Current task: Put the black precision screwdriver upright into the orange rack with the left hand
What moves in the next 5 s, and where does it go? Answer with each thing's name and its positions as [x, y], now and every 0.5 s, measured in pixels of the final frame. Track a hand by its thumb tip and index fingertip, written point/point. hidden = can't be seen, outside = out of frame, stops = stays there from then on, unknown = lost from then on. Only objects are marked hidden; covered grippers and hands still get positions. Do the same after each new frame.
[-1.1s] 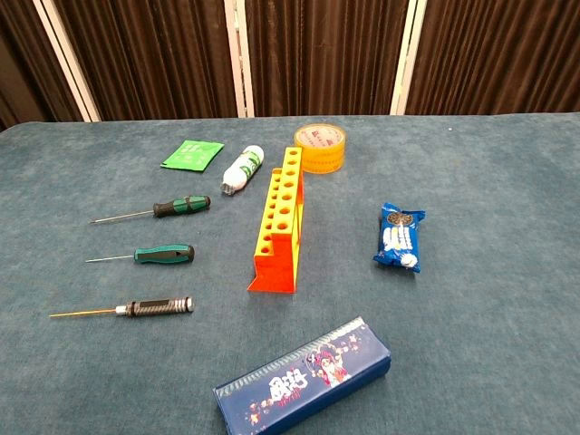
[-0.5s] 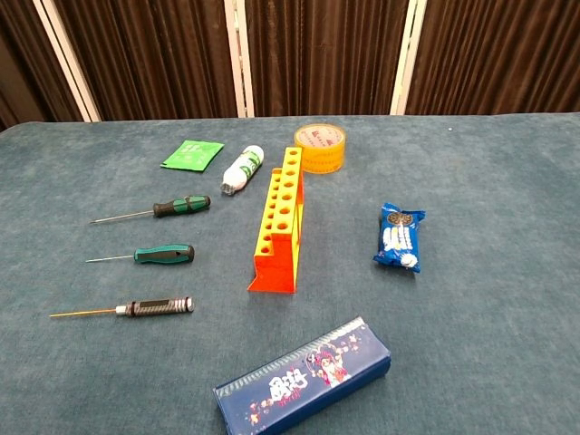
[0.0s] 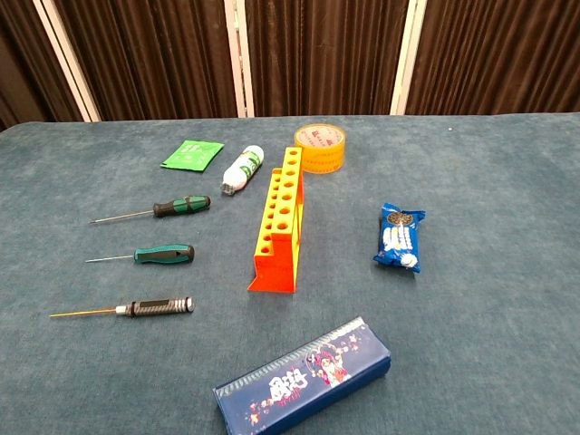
black precision screwdriver: [134, 309] [134, 309] [134, 309] [134, 309] [134, 309] [134, 309] [135, 303] [138, 259] [172, 132] [233, 58] [266, 73]
left robot hand: outside [0, 270]/[11, 227] [93, 287]/[105, 257] [131, 301]/[140, 277] [156, 308]/[163, 286] [165, 313]/[171, 293] [168, 310]/[173, 294] [167, 256]/[170, 241] [189, 109]/[187, 97] [238, 15]/[230, 4] [268, 34]/[258, 19]

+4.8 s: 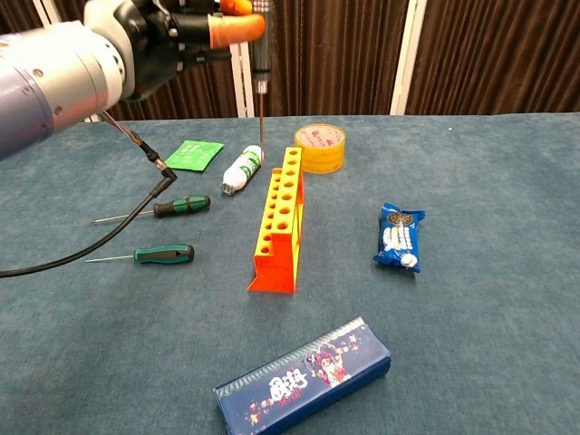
black precision screwdriver: [262, 67] [273, 80] [291, 86] [295, 95] [294, 112] [290, 141] [290, 162] [289, 171] [290, 175] [289, 182] [288, 183]
left robot hand: [264, 24]/[253, 9] [277, 45]/[268, 31] [295, 51]/[286, 38] [301, 60]/[293, 47] [300, 79]/[293, 66] [295, 110]/[288, 96] [295, 133]/[289, 120] [295, 142]/[291, 130] [298, 148]/[293, 134] [292, 155]/[286, 141] [286, 162]/[285, 119]

